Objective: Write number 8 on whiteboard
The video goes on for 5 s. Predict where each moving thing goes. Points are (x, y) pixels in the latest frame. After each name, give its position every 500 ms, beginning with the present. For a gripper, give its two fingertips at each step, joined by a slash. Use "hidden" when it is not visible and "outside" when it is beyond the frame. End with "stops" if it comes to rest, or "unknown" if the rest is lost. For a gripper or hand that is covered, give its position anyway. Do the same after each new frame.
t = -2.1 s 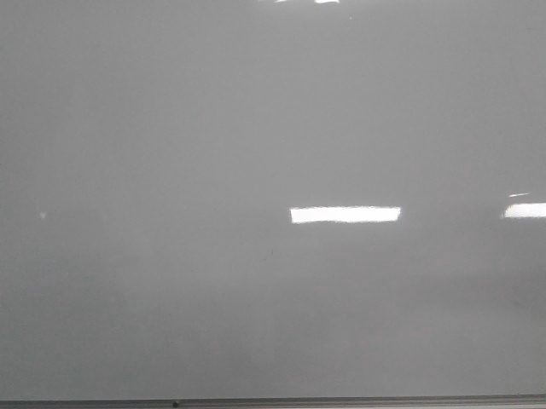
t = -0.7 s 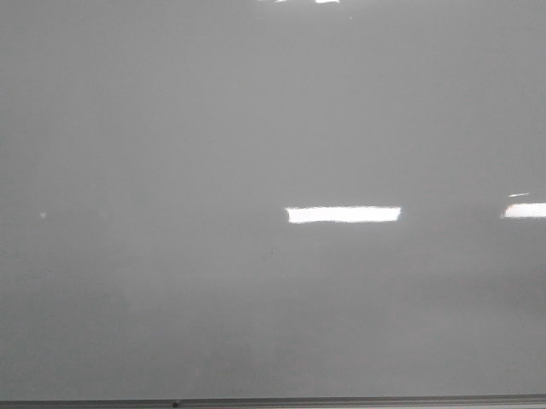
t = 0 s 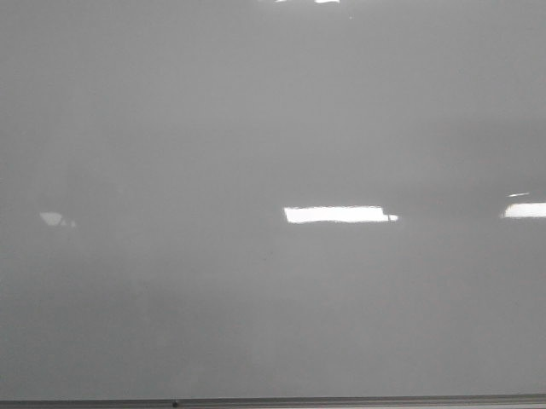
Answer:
whiteboard marker with red attachment: hidden hidden hidden hidden hidden hidden hidden hidden (188, 96) (209, 97) (209, 106)
robot's left gripper: outside outside outside outside outside outside outside outside/(6, 171) (211, 193)/(218, 213) (245, 196)/(253, 220) (246, 199)/(255, 222)
robot's right gripper: outside outside outside outside outside outside outside outside (442, 5)/outside (190, 36)/(236, 21) (176, 68)/(194, 61)

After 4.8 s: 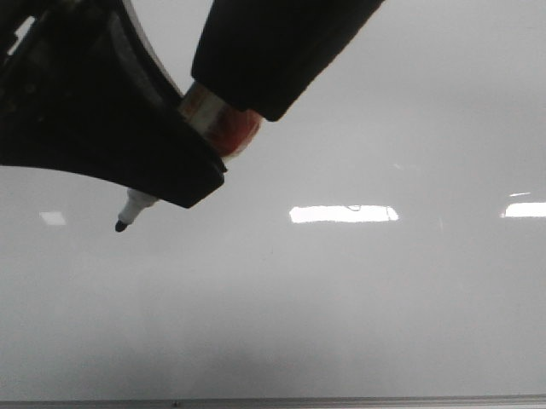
whiteboard marker with red attachment: (209, 97) (208, 119) (279, 122) (350, 124) (318, 137) (283, 150) (265, 192) (256, 199) (242, 164) (267, 124) (244, 101)
robot's left gripper: (245, 196)/(253, 220) (239, 173)/(266, 239) (73, 95)/(88, 120) outside outside outside outside outside stops
robot's right gripper: (166, 64)/(201, 50) (181, 75)/(198, 68) (403, 114)/(414, 110) (369, 98)/(386, 101) (253, 78)/(268, 85) (246, 128)/(261, 133) (302, 177)/(316, 180) (244, 176)/(259, 180) (251, 152)/(266, 156) (298, 97)/(311, 103) (255, 84)/(269, 90)

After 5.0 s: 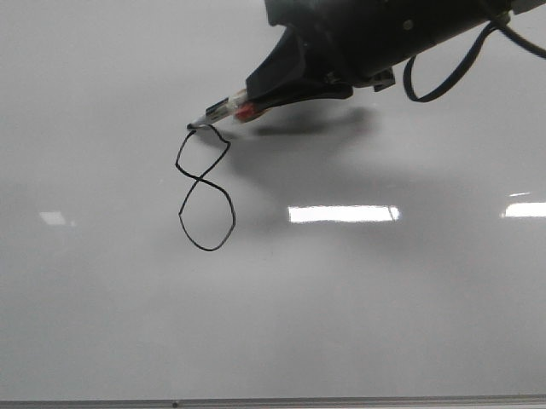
whiteboard marker with red attachment: (243, 101) (220, 72) (135, 56) (70, 44) (64, 43) (73, 51) (3, 62) hidden hidden hidden hidden
robot's left gripper: outside outside outside (6, 88)/outside (12, 109)/(5, 128) (16, 117)/(13, 133) outside outside outside outside outside
robot's right gripper: (254, 85)/(269, 91) (222, 11)/(235, 13) (117, 14)/(128, 8) outside outside outside outside outside outside stops

